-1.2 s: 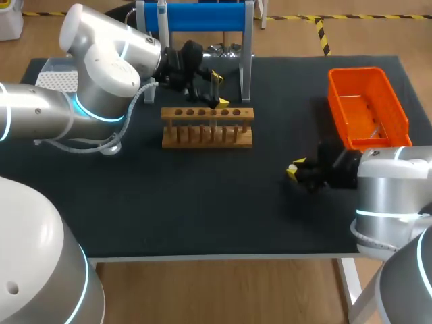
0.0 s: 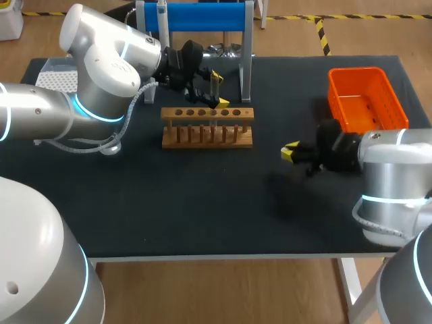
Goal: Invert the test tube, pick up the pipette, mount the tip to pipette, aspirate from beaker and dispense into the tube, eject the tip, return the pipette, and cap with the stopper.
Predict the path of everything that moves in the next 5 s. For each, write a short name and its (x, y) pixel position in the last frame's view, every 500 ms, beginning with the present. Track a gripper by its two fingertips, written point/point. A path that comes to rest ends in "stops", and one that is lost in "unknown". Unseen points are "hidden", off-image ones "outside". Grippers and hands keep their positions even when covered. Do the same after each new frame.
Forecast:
small white stopper: (285, 152) (277, 115) (263, 88) (247, 78) (232, 69) (223, 64) (218, 65) (215, 68) (214, 70) stops
robot's right gripper: (281, 153)/(284, 150) (273, 116)/(275, 112) (259, 89)/(260, 85) (242, 75)/(242, 71) (228, 68)/(227, 64) (220, 66)/(220, 63) (216, 67)/(215, 64) (213, 70)/(212, 67) (212, 72)/(211, 69) (212, 74)/(212, 70) (212, 76)/(211, 73)

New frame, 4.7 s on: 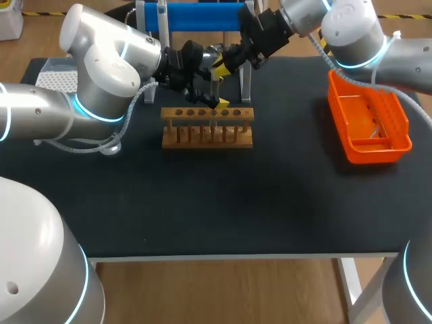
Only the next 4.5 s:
robot's right gripper: (212, 74)/(212, 71) (212, 76)/(212, 73) (215, 74)/(213, 63) (226, 73)/(222, 52) (221, 67)/(220, 62) (212, 68)/(212, 68) (209, 70)/(209, 70) (207, 70)/(207, 70) (207, 68)/(207, 68) (227, 62)/(225, 51)

